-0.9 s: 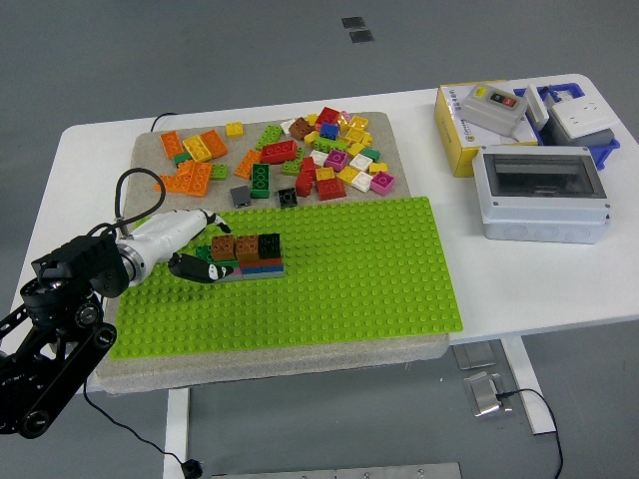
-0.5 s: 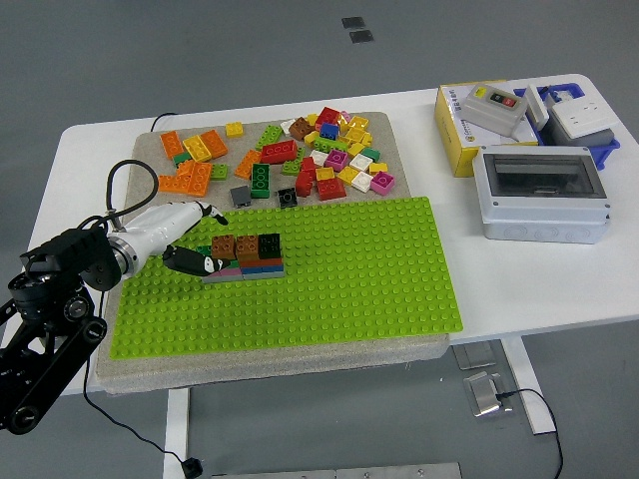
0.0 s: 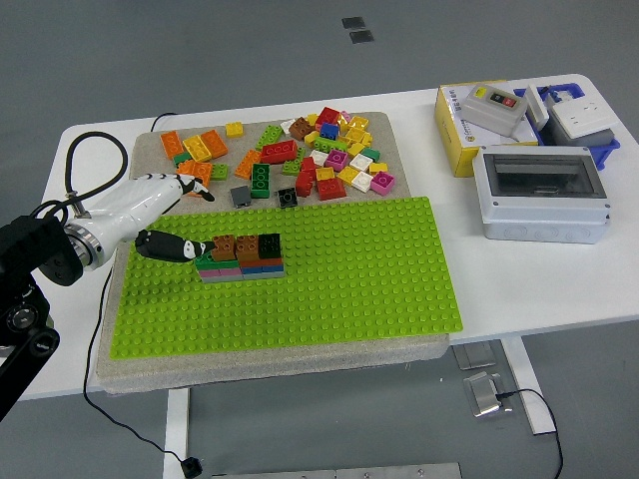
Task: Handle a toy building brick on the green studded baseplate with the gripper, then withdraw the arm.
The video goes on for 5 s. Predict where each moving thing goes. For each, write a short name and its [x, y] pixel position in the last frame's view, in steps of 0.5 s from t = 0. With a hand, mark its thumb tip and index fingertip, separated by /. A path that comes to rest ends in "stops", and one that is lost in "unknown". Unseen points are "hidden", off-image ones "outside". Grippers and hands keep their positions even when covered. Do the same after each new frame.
robot hand: [214, 244]/[213, 200] [228, 258]/[222, 223] [226, 265]/[218, 234] [233, 272]/[225, 242] [241, 274]/[232, 244] [243, 273]/[233, 244] [234, 265]/[225, 238] [235, 263]/[228, 234] [204, 231]/[197, 204] [97, 159]/[96, 143] outside

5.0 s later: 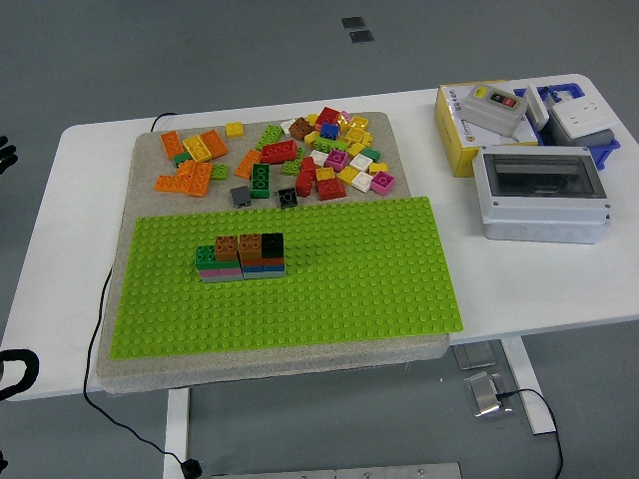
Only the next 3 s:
robot hand: outside [14, 178]/[22, 141] [29, 184]/[41, 148] [43, 190]/[56, 152] [51, 195]/[65, 158] [57, 200]/[72, 163] [59, 202]/[75, 166]

